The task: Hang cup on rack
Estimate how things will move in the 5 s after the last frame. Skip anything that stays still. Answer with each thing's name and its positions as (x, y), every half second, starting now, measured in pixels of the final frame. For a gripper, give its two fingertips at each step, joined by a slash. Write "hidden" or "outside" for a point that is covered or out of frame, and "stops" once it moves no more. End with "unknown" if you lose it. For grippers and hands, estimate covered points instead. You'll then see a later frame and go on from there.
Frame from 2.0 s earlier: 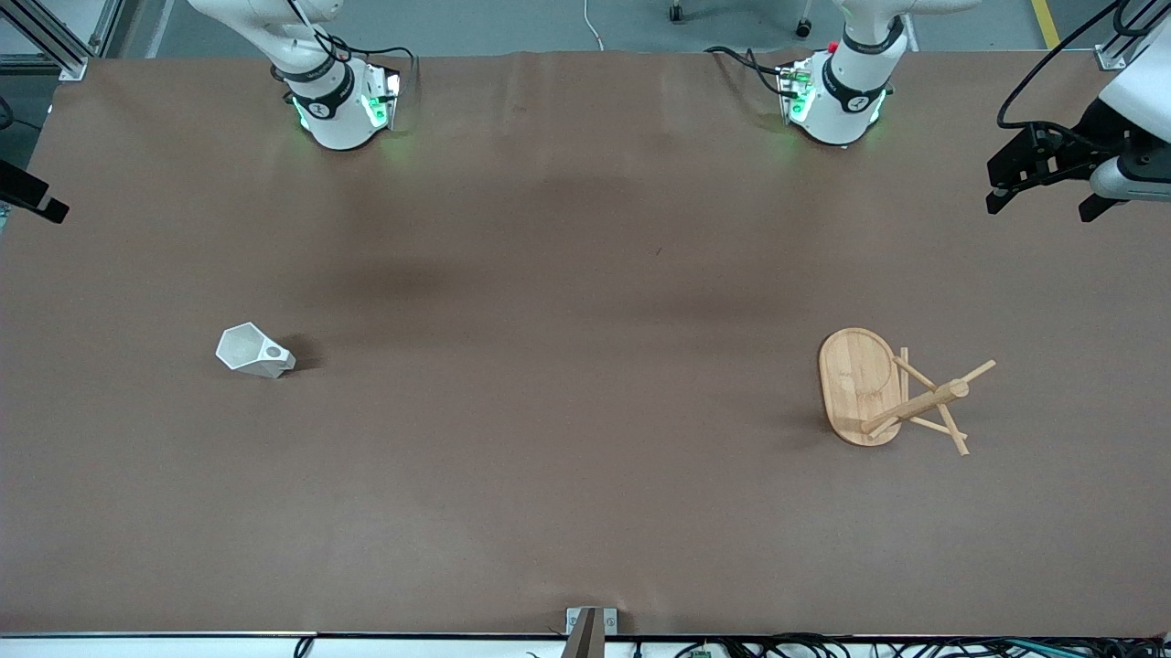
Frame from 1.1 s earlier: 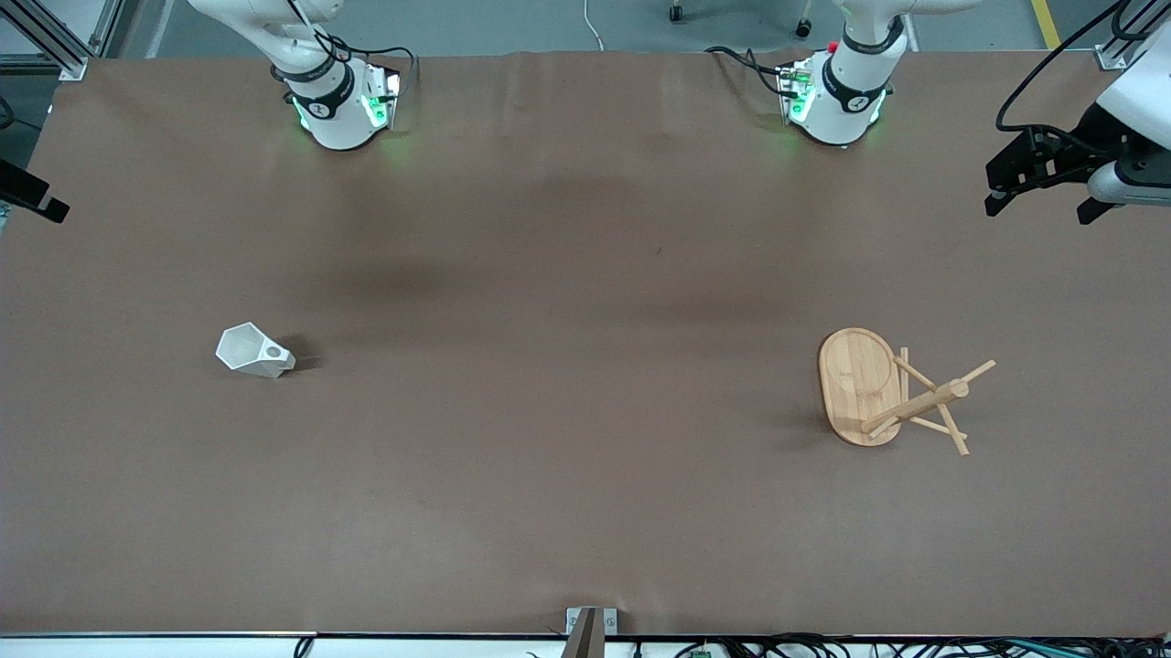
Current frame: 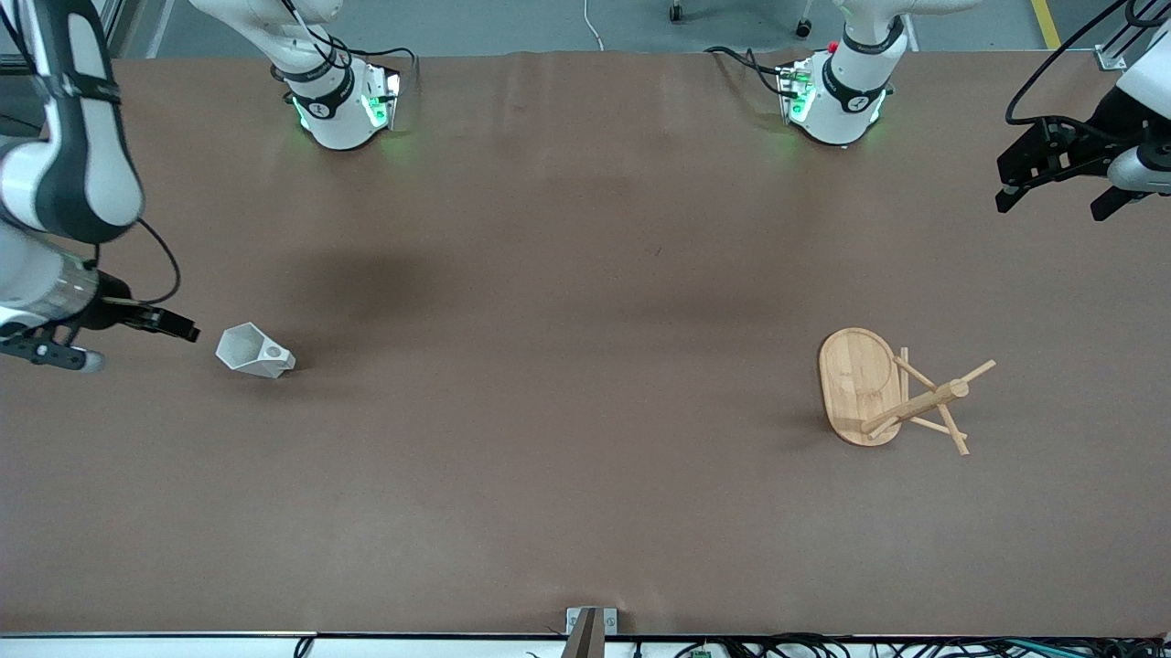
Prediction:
white faceted cup: (254, 351) (254, 351) (254, 351) (254, 351) (253, 351) (243, 348) (302, 333) (377, 286) (464, 258) (520, 242) (535, 234)
robot's left gripper: (1002, 208)/(1091, 215) (1004, 207)/(1093, 214) (1007, 206)/(1096, 213) (986, 217)/(1073, 225) (858, 285)/(931, 309) (744, 302)/(804, 340) (662, 277)/(710, 325) (618, 251)/(644, 312) (564, 207)/(578, 266) (552, 197)/(567, 255) (547, 193)/(562, 251)
robot's right gripper: (142, 323)/(192, 335) (193, 337)/(237, 348) (205, 340)/(244, 349) (218, 343)/(238, 348) (230, 344)/(232, 345) (216, 342)/(218, 342) (280, 339)/(282, 339) (362, 286)/(363, 285) (458, 259)/(458, 259) (516, 245)/(516, 245) (527, 236)/(527, 236)

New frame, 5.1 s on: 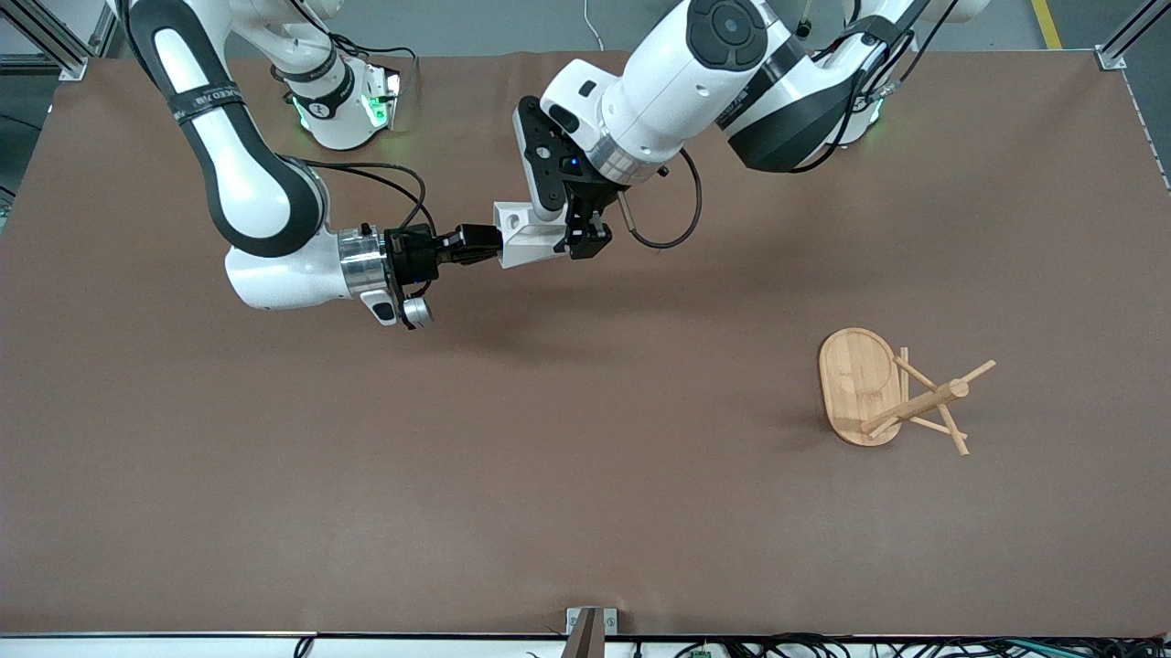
white faceted cup: (536, 232) (536, 232) (536, 232) (544, 240) (572, 262) (650, 301) (760, 336) (824, 342) (841, 334) (855, 340) (863, 347)
robot's left gripper: (545, 191)/(559, 249) (552, 206)/(565, 262) (550, 211)/(561, 257) (551, 212)/(566, 258) (579, 227)/(604, 269) (646, 259)/(682, 296) (760, 295)/(806, 322) (818, 304)/(865, 324) (831, 299)/(875, 317) (847, 305)/(890, 323) (844, 318)/(887, 336)
robot's right gripper: (528, 236)/(528, 235) (530, 235)/(531, 235) (529, 237)/(529, 236) (526, 233)/(528, 232) (463, 261)/(469, 255) (282, 299)/(317, 307) (117, 291)/(172, 307) outside/(59, 225) outside/(66, 220) stops

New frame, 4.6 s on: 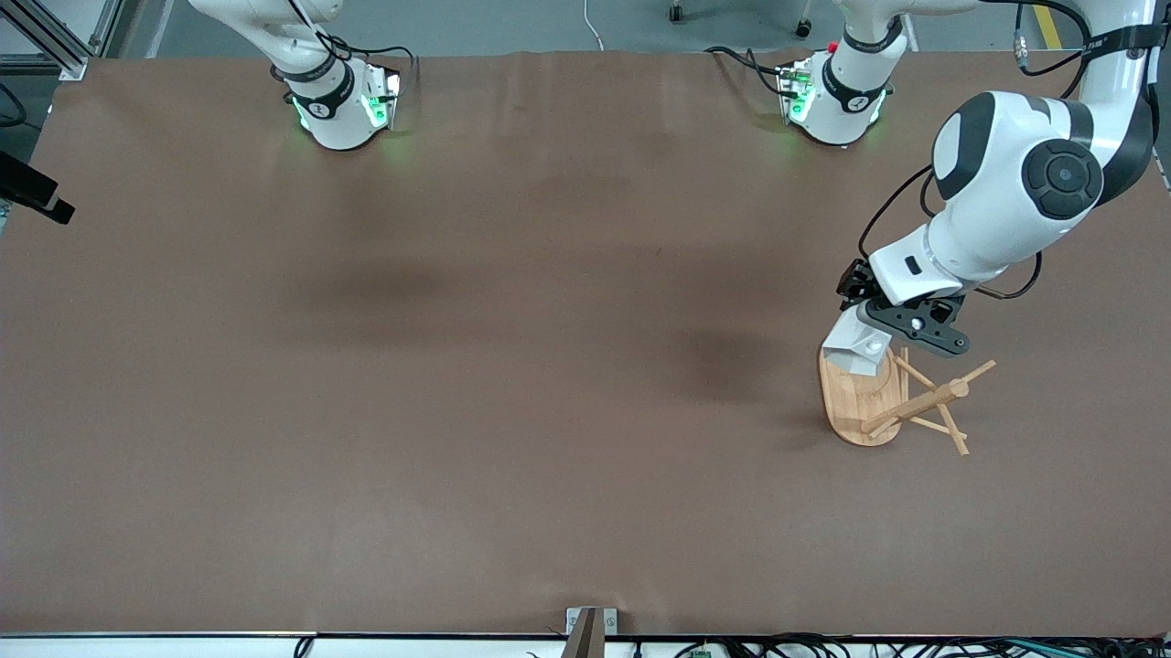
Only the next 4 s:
white faceted cup: (858, 342) (864, 348) (870, 355) (876, 362) (883, 370) (888, 379) (893, 387) stops
robot's left gripper: (847, 308)/(890, 326) (849, 320)/(892, 338) (848, 324)/(890, 341) (863, 329)/(904, 347) (871, 340)/(912, 357) (875, 342)/(931, 364) (898, 319)/(963, 332) (961, 227)/(1042, 236) (975, 189)/(1058, 193)

